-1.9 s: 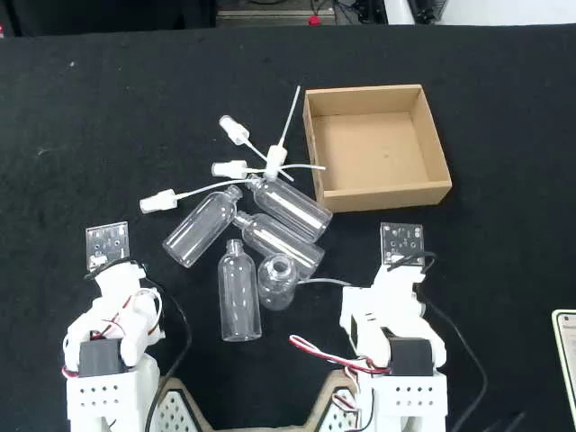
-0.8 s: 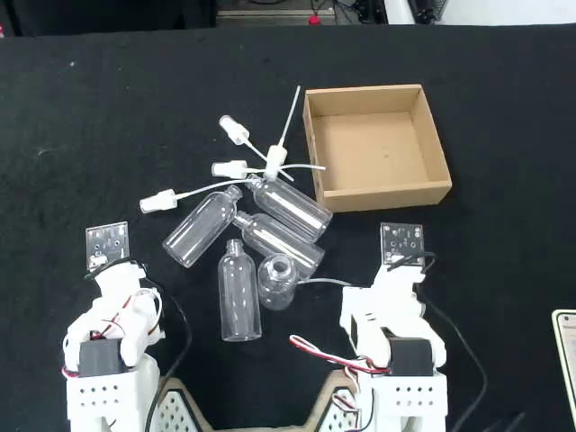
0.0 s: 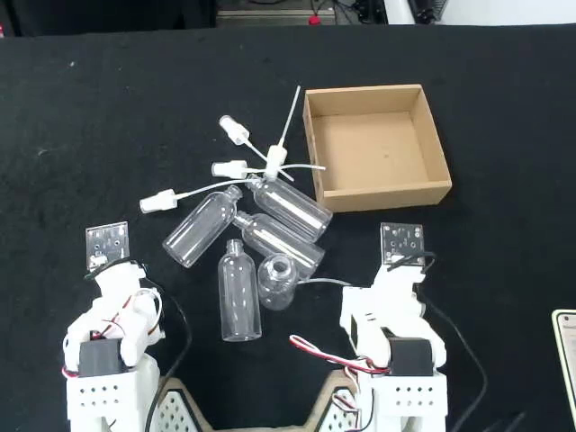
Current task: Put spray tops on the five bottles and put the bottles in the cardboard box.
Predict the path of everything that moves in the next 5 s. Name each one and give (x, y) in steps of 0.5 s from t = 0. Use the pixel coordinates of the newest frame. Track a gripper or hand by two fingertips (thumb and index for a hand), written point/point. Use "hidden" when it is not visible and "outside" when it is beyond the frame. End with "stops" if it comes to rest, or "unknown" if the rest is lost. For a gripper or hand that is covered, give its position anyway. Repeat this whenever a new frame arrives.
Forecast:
clear plastic bottle: (277, 283) (277, 283) (277, 283) (277, 283) (277, 283) (277, 283) (277, 283) (277, 283) (277, 283) (278, 279) (292, 261)
right gripper: (371, 295)/(383, 296) (373, 238)/(387, 239) (347, 243)/(376, 233) (316, 273)/(361, 229) (296, 286)/(337, 241) (281, 295)/(322, 250) (268, 292)/(315, 248) (261, 292)/(304, 255) (261, 288)/(294, 264) (262, 282)/(293, 262) (274, 261)/(307, 243)

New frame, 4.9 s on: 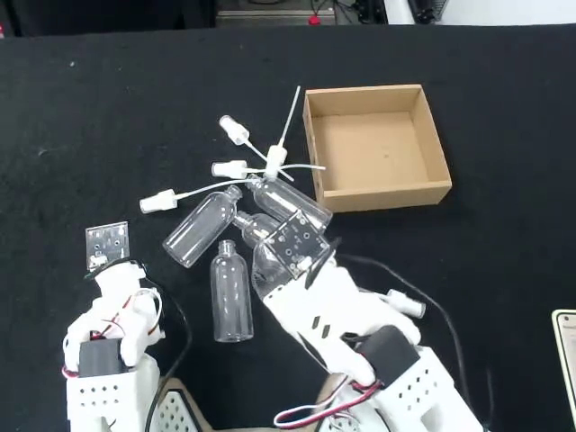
clear plastic bottle: (274, 268) (364, 234) (423, 228) (456, 234) (452, 248) stops
left gripper: (140, 297)/(129, 300) (140, 297)/(129, 300) (140, 297)/(129, 300) (139, 297)/(128, 300) (120, 288)/(108, 291) (94, 256)/(79, 262) (115, 215)/(92, 230) (164, 200)/(128, 233) (175, 191)/(141, 229) (165, 182)/(135, 221) (161, 179)/(131, 219)
right gripper: (256, 269)/(289, 249) (343, 229)/(381, 217) (404, 220)/(441, 217) (438, 222)/(475, 226) (433, 237)/(471, 241) stops

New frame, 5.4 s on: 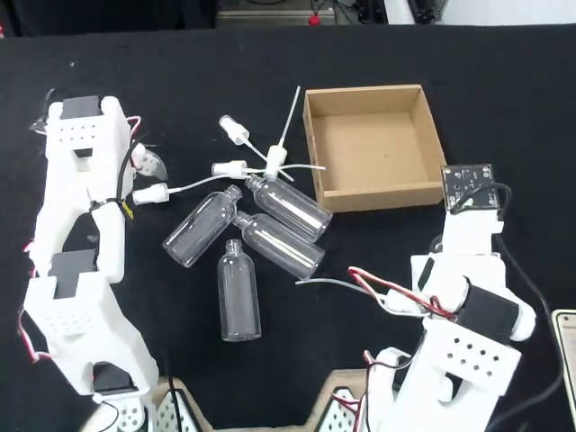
clear plastic bottle: (453, 249) (453, 249) (453, 249) (452, 249) (451, 249) (450, 249) (450, 249) (445, 249) (424, 251) (333, 260) (251, 269)
white spray top with tube: (168, 191) (168, 191) (172, 183) (170, 181) (164, 183) (159, 185) (157, 185) hidden hidden hidden (8, 282)
clear plastic bottle: (203, 227) (203, 227) (203, 227) (203, 227) (203, 227) (203, 227) (203, 227) (198, 231) (194, 236) stops
left gripper: (166, 180)/(132, 219) (184, 198)/(148, 233) (177, 191)/(142, 226) (172, 185)/(141, 220) (167, 181)/(141, 215) (162, 176)/(142, 209) (158, 175)/(142, 200) outside outside outside (19, 288)/(5, 291)
right gripper: (434, 238)/(472, 242) (434, 238)/(472, 242) (434, 238)/(472, 242) (433, 238)/(471, 242) (433, 238)/(471, 242) (432, 238)/(470, 241) (432, 238)/(470, 241) (427, 238)/(465, 241) (405, 242)/(442, 240) (315, 260)/(349, 242) (236, 278)/(262, 250)

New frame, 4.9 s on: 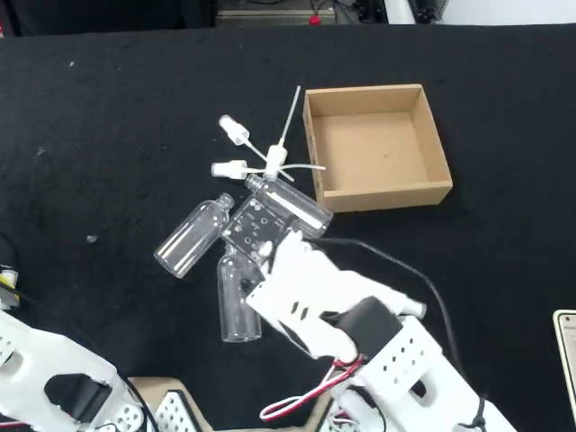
clear plastic bottle: (252, 269) (246, 268) (239, 264) (234, 253) (223, 242) (199, 244) (201, 248) (203, 252) stops
white spray top with tube: (7, 284) (10, 274) (13, 266) (13, 266) hidden (58, 225) (88, 192) (119, 159) (142, 144) (155, 159) (172, 184)
clear plastic bottle: (239, 293) (227, 294) (217, 295) (220, 295) (241, 296) stops
left gripper: (16, 290)/(3, 293) (28, 281)/(12, 286) (37, 274)/(19, 281) (30, 272)/(14, 278) (15, 247)/(6, 254) (54, 178)/(34, 185) (86, 146)/(61, 156) (118, 114)/(87, 127) (144, 104)/(111, 117) (163, 127)/(132, 136) (181, 146)/(147, 152)
right gripper: (238, 278)/(264, 250) (231, 278)/(257, 249) (225, 275)/(250, 245) (218, 264)/(245, 234) (203, 253)/(234, 222) (180, 258)/(210, 225) (181, 261)/(212, 229) (183, 264)/(214, 233) stops

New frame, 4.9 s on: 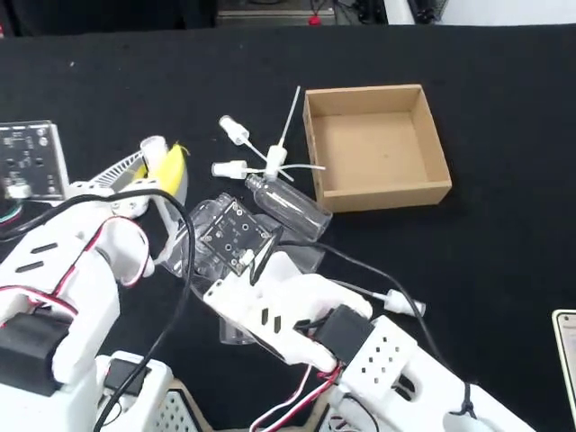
clear plastic bottle: (204, 257) (205, 257) (219, 243) (443, 187) (516, 225) (509, 230) hidden hidden hidden hidden hidden
white spray top with tube: (165, 171) (200, 236) (216, 225) (452, 171) hidden hidden hidden hidden hidden hidden hidden
left gripper: (178, 145)/(148, 151) (194, 150)/(140, 156) (98, 172)/(51, 195) (114, 197)/(76, 221) (123, 211)/(87, 234) stops
right gripper: (184, 267)/(215, 238) (185, 267)/(216, 238) (198, 255)/(229, 224) (421, 183)/(464, 179) (500, 214)/(535, 227) (493, 218)/(527, 234) (491, 218)/(524, 234) (488, 219)/(521, 235) stops

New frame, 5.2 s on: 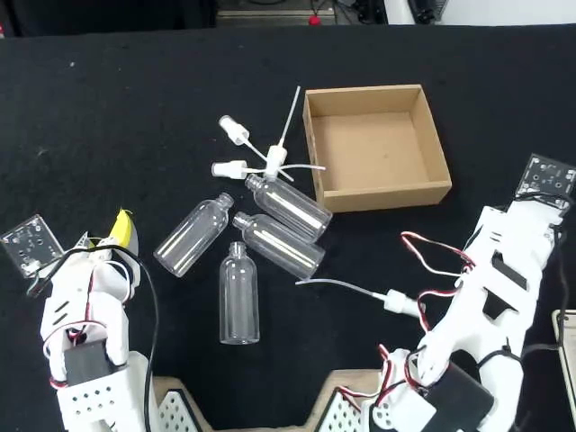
clear plastic bottle: hidden hidden (519, 177) (387, 117) (346, 99) (344, 101) (343, 103) (340, 107) (337, 109) stops
white spray top with tube: hidden hidden (531, 163) (395, 95) (351, 76) (348, 78) (345, 79) (340, 84) (334, 87) stops
right gripper: (485, 218)/(517, 234) (507, 196)/(540, 213) (503, 166)/(537, 180) (366, 110)/(405, 108) (327, 93)/(364, 88) (325, 94)/(362, 89) (324, 95)/(361, 91) (322, 100)/(358, 94) (318, 102)/(355, 95) (316, 102)/(356, 94) (315, 104)/(362, 95)
human hand: outside outside outside outside outside outside (379, 429)/(423, 428) (368, 429)/(410, 423) (351, 429)/(387, 420) (340, 430)/(371, 422) outside

